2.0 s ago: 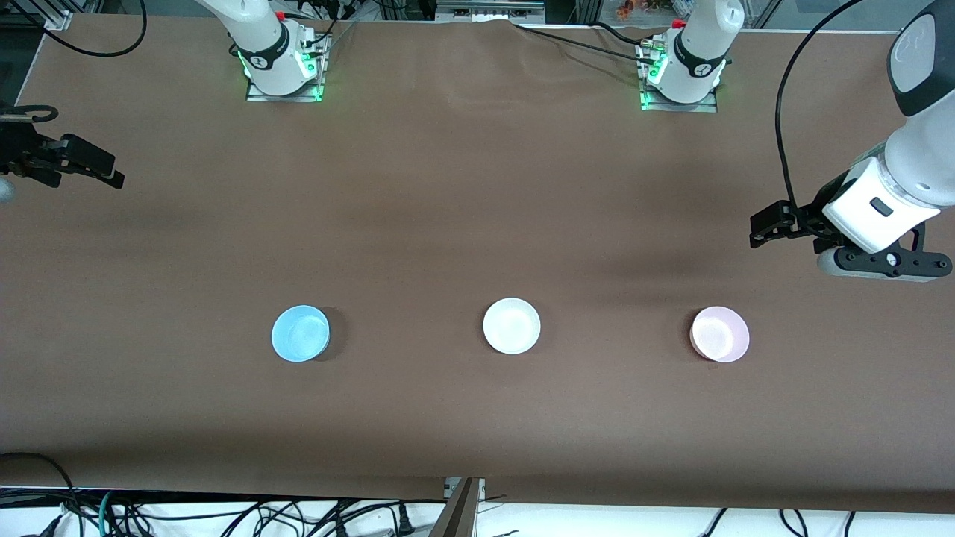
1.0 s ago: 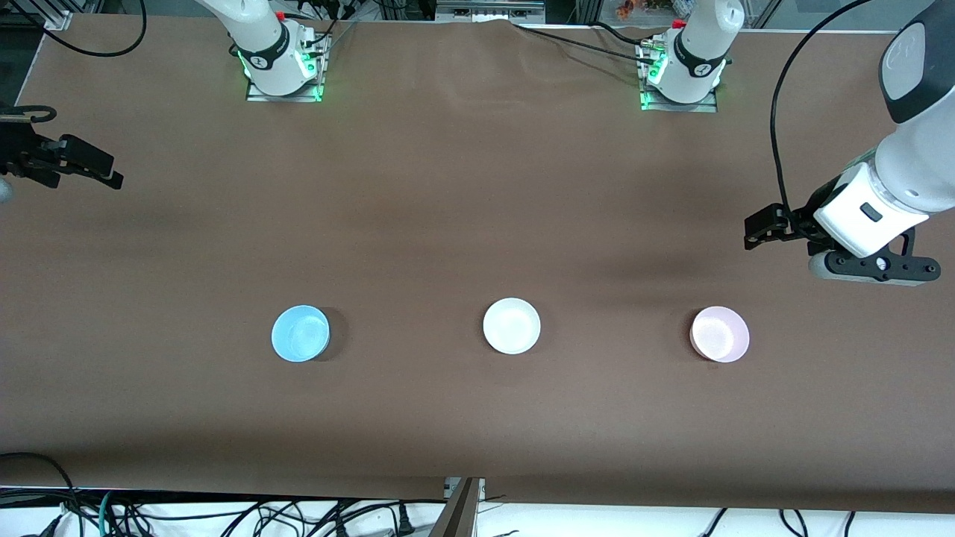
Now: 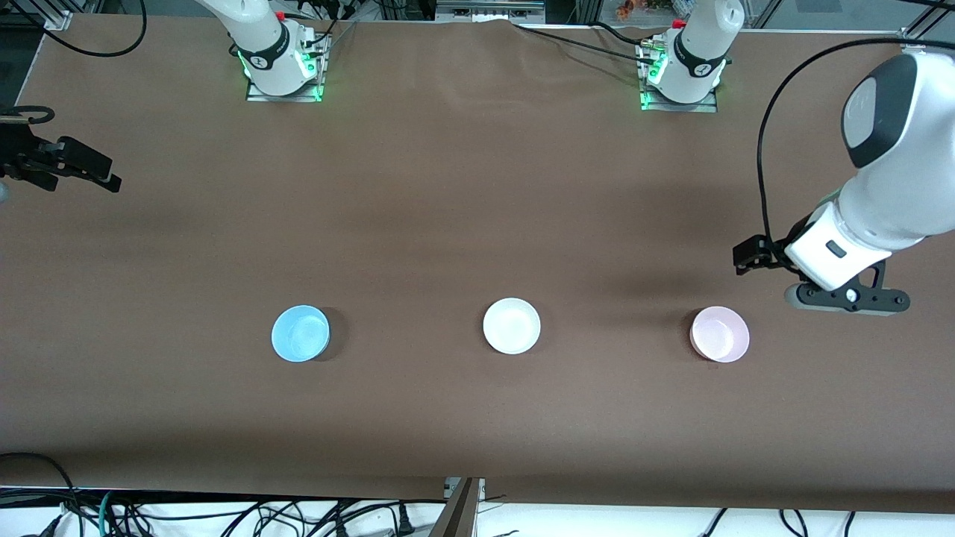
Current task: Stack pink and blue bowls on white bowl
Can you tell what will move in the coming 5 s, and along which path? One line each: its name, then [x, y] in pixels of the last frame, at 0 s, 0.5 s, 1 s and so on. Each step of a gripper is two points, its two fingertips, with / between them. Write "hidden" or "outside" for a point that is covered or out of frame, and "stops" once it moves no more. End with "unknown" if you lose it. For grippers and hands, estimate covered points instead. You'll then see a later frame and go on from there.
robot's left gripper: [739, 270]/[797, 275] [724, 298]/[778, 302] [707, 322]/[758, 325] [690, 335]/[737, 338] [683, 338]/[728, 340] [680, 340]/[723, 342] [674, 340]/[715, 342] [671, 337]/[712, 339] [674, 336]/[712, 338] [681, 338]/[717, 340] [683, 338]/[711, 340]
robot's right gripper: [58, 185]/[116, 187] [56, 187]/[114, 189] [55, 188]/[113, 189] [56, 188]/[114, 190] [58, 190]/[116, 191] [60, 190]/[118, 191] [64, 194]/[121, 195] [68, 198]/[125, 200] [69, 199]/[126, 200] [75, 206]/[131, 207] [83, 211]/[138, 213]

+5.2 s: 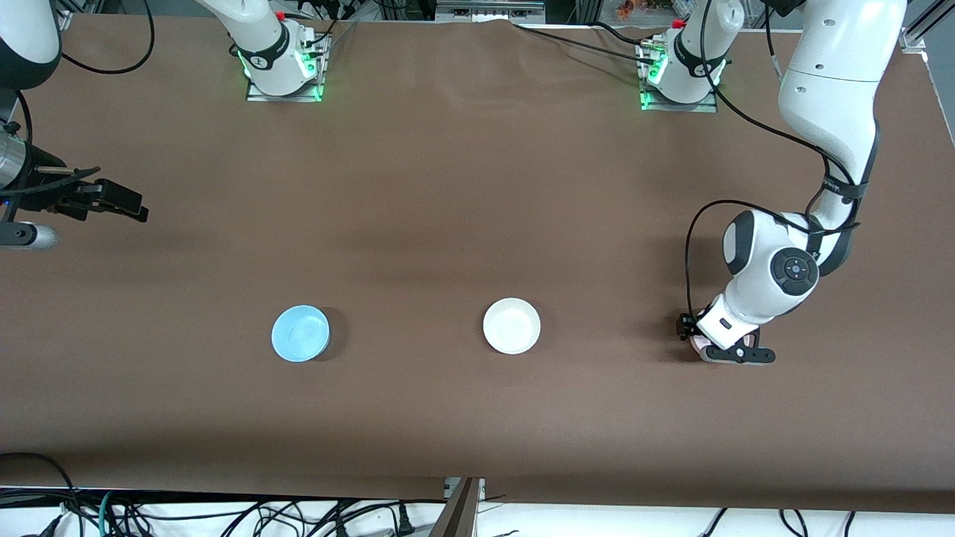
pink bowl: [719, 334] [719, 334] [719, 334] [719, 334] [719, 333] [719, 332] [718, 331] [711, 330] [703, 329] [683, 319] hidden
blue bowl: [300, 333] [300, 333] [300, 333] [300, 333] [300, 333] [300, 333] [300, 333] [302, 335] [302, 337] [271, 312] [230, 283]
robot's left gripper: [682, 337]/[710, 339] [679, 333]/[706, 335] [682, 330]/[704, 332] [686, 327]/[700, 328] [685, 326]/[698, 327] [685, 326]/[693, 327] [692, 328]/[693, 328] [694, 329]/[695, 329] [675, 327]/[677, 327] [640, 313]/[641, 313] [590, 301]/[591, 301]
robot's right gripper: [87, 214]/[142, 216] [90, 216]/[144, 217] [110, 224]/[164, 224] [208, 280]/[254, 277] [244, 318]/[285, 316] [258, 334]/[296, 333] [271, 335]/[293, 335] [277, 337]/[283, 337] [278, 337]/[279, 337] [248, 314]/[249, 314] [187, 280]/[188, 280]

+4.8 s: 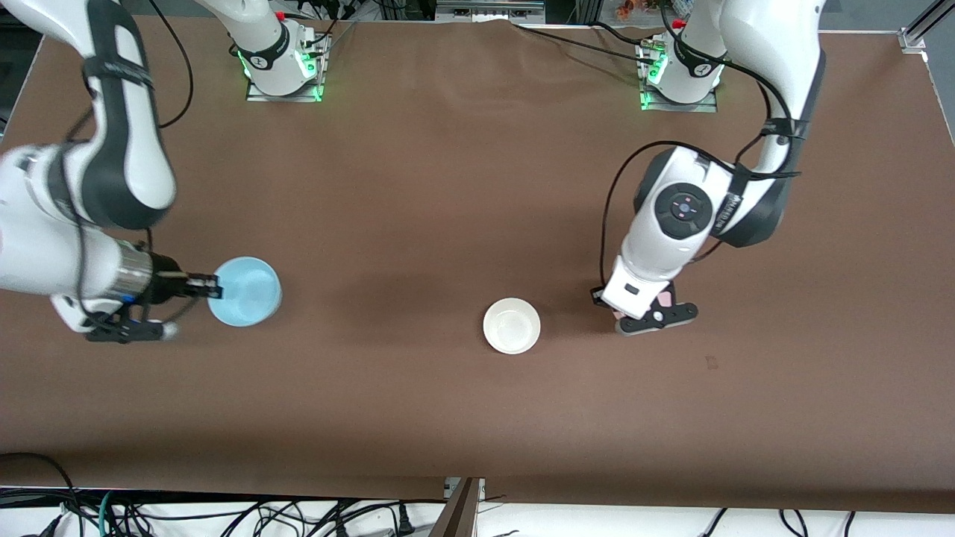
pink bowl: hidden [589, 286] [561, 295] [533, 306] [517, 316] [514, 318] stops
blue bowl: [245, 291] [212, 273] [221, 271] [227, 270] [227, 270] [227, 270] [227, 270] [227, 270] [227, 270] [230, 270] [282, 278]
robot's left gripper: [612, 306]/[613, 306] [565, 299]/[566, 298] [532, 309]/[533, 308] [511, 322]/[512, 321] [499, 326]/[500, 325] [496, 328]/[497, 327] [496, 327]/[497, 326] [497, 327]/[498, 326] [491, 335]/[507, 323] [495, 339]/[510, 326] [506, 330]/[523, 317]
robot's right gripper: [215, 292]/[216, 292] [184, 276]/[185, 276] [196, 274]/[198, 274] [197, 274]/[198, 274] [197, 274]/[199, 274] [197, 274]/[199, 274] [197, 274]/[199, 274] [197, 274]/[199, 274] [197, 274]/[198, 274] [200, 274]/[201, 274] [253, 280]/[254, 280]

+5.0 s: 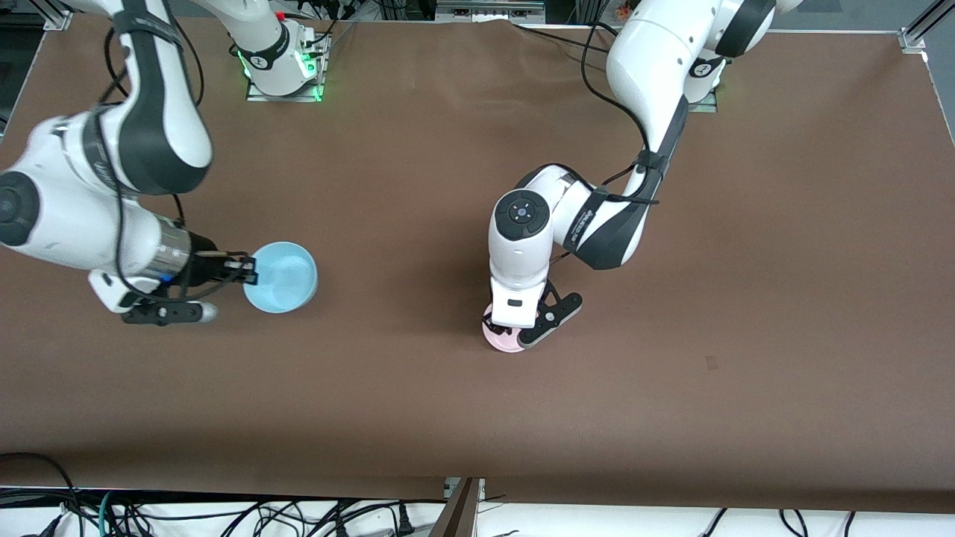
blue bowl: [281, 277] [340, 298] [425, 312] [463, 315] [500, 317] [510, 319] stops
robot's left gripper: [505, 330]/[522, 318] [541, 314]/[561, 303] [616, 316]/[639, 307] [661, 320]/[686, 313] [707, 323]/[733, 318] [726, 313]/[754, 311] [727, 291]/[756, 290] [730, 267]/[758, 266] [759, 246]/[790, 247] [781, 243]/[817, 243] [759, 244]/[814, 245]
robot's right gripper: [251, 279]/[252, 279] [315, 300]/[316, 300] [405, 309]/[406, 310] [467, 309]/[468, 310] [485, 308]/[486, 309] [489, 308]/[490, 309] [487, 311]/[490, 313] [466, 314]/[492, 326] [363, 317]/[404, 336] [203, 272]/[247, 290] [108, 197]/[160, 212]

